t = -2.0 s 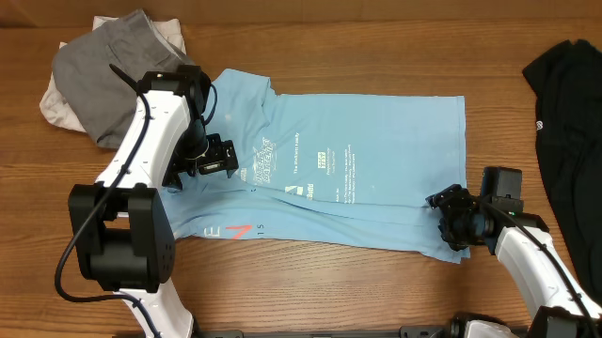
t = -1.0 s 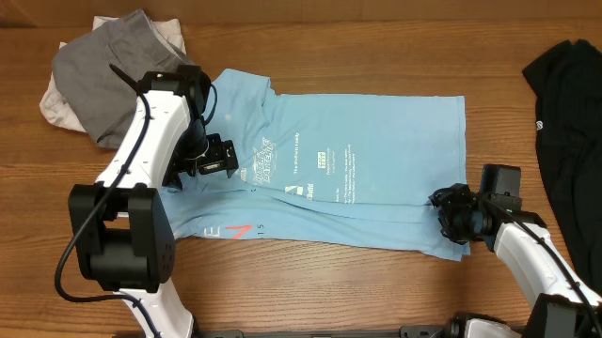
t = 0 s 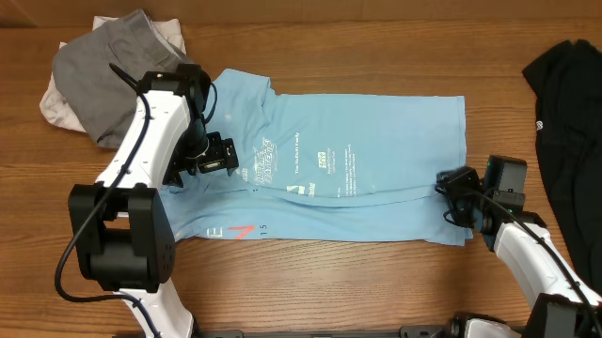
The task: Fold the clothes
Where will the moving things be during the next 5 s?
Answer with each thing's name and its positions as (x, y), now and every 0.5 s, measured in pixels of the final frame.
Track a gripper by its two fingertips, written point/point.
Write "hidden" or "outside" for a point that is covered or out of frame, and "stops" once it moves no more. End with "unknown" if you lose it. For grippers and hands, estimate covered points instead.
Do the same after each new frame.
robot's left gripper: (184, 186)/(229, 174) (193, 180)/(222, 173) (267, 180)/(270, 180) (312, 205)/(312, 205) (325, 207)/(325, 207) (328, 211)/(328, 211) (330, 210)/(330, 210) (331, 215)/(331, 215) (332, 212)/(332, 212) (330, 199)/(331, 199) (286, 179)/(291, 179)
robot's right gripper: (437, 173)/(449, 197) (432, 179)/(442, 200) (439, 197)/(443, 205) (433, 207)/(436, 212) (433, 211)/(436, 216) (435, 213)/(437, 217) stops

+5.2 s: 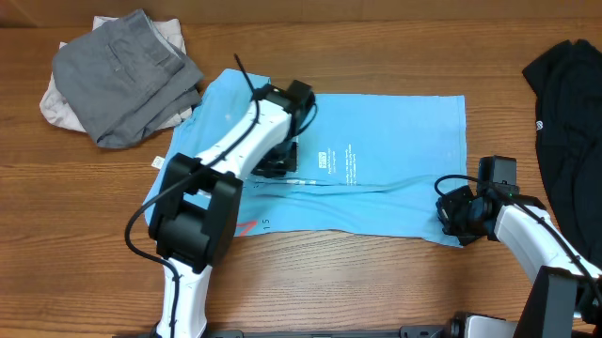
light blue T-shirt: (309, 162) (324, 171) (324, 171) (324, 171) (320, 174) (314, 177) (316, 178) (321, 182) (325, 185) stops
robot's left gripper: (258, 175)/(265, 175) (214, 187)/(216, 187) (256, 202)/(258, 202) (260, 219)/(262, 219) (244, 227)/(246, 226) (234, 230)/(236, 230) (239, 232)/(241, 232) (248, 233)/(251, 233) (253, 198)/(266, 197) (228, 110)/(268, 104) (247, 90)/(281, 85)
robot's right gripper: (441, 217)/(442, 219) (465, 235)/(465, 235) (464, 215)/(468, 224) (453, 217)/(455, 220) (446, 220)/(448, 222) (449, 227)/(449, 228) (462, 238)/(462, 238) (478, 250)/(478, 250) (499, 226)/(504, 242) (486, 165)/(504, 202) (441, 164)/(465, 195)

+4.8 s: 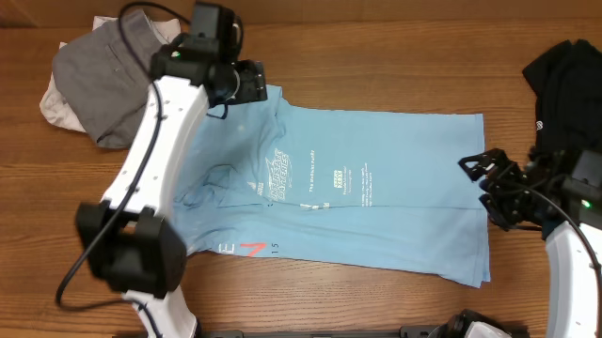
robot's left gripper: (229, 94)/(264, 87) (261, 87)/(291, 87) (255, 88)/(280, 90) (254, 91)/(282, 96) (265, 93)/(272, 94) (266, 93)/(271, 94) (265, 94)/(271, 95) (265, 94)/(271, 95) (265, 93)/(272, 94) (268, 89)/(268, 89) (250, 93)/(251, 93)
robot's right gripper: (458, 163)/(480, 196) (424, 168)/(450, 197) (413, 171)/(442, 198) (411, 172)/(441, 198) (424, 155)/(452, 178) (457, 102)/(487, 126) (465, 106)/(497, 126) (466, 116)/(495, 130) (471, 117)/(481, 121) (478, 122)/(478, 122) (489, 132)/(489, 132)

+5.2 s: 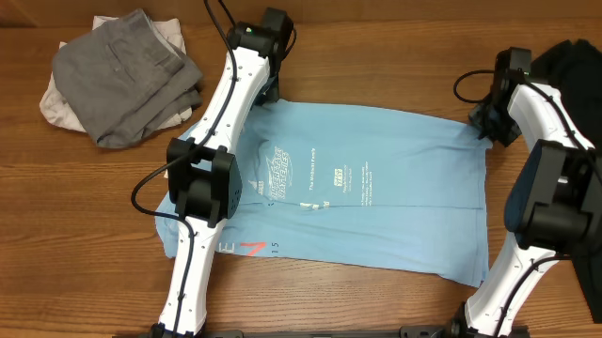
light blue T-shirt: (325, 185) (325, 192) (325, 201) (325, 210) stops
robot's left gripper: (245, 99)/(245, 99) (234, 117)/(235, 117) (239, 131)/(240, 131) (232, 167)/(232, 167) (205, 167)/(247, 171) (205, 132)/(252, 129) (241, 148)/(269, 145) (244, 140)/(268, 136) (243, 136)/(266, 134) (243, 141)/(266, 140) (247, 144)/(257, 144)
robot's right gripper: (491, 134)/(491, 134) (502, 142)/(502, 142) (501, 166)/(501, 166) (496, 182)/(496, 182) (482, 174)/(505, 197) (466, 162)/(488, 185) (457, 160)/(480, 183) stops

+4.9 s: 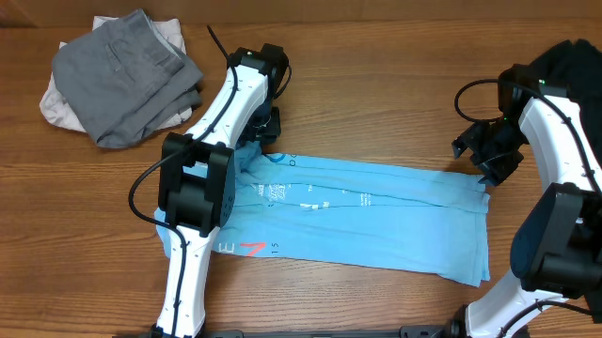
robot's left gripper: (245, 143)/(260, 143) (242, 147)/(243, 147) (233, 152)/(235, 152) (229, 174)/(231, 174) (213, 199)/(219, 199) (215, 202)/(224, 202) (211, 202)/(240, 205) (220, 160)/(258, 163) (240, 166)/(271, 173) (249, 171)/(276, 179) (251, 169)/(276, 176)
robot's right gripper: (457, 159)/(480, 181) (458, 158)/(479, 178) (467, 158)/(489, 181) (474, 162)/(497, 185) (469, 182)/(493, 207) (445, 188)/(468, 211) (440, 181)/(462, 203) stops

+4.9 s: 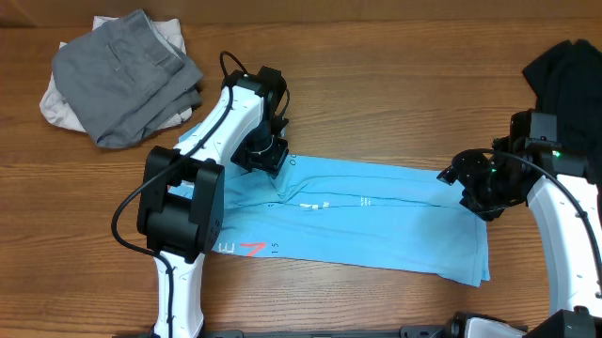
robot's left gripper: (252, 170)/(275, 176) (252, 168)/(276, 175) (253, 179)/(271, 184) (251, 183)/(259, 185) (242, 197)/(242, 197) (229, 204)/(236, 205) (230, 202)/(258, 206) (243, 220)/(267, 224) (236, 225)/(258, 229) (229, 230)/(258, 235) (228, 229)/(258, 235)
robot's right gripper: (438, 178)/(461, 201) (438, 178)/(461, 200) (438, 178)/(461, 200) (438, 178)/(461, 200) (439, 181)/(460, 202) (439, 186)/(459, 208) (439, 171)/(462, 194) (434, 169)/(454, 189) (449, 178)/(463, 191) (450, 188)/(471, 211) (464, 193)/(479, 212)

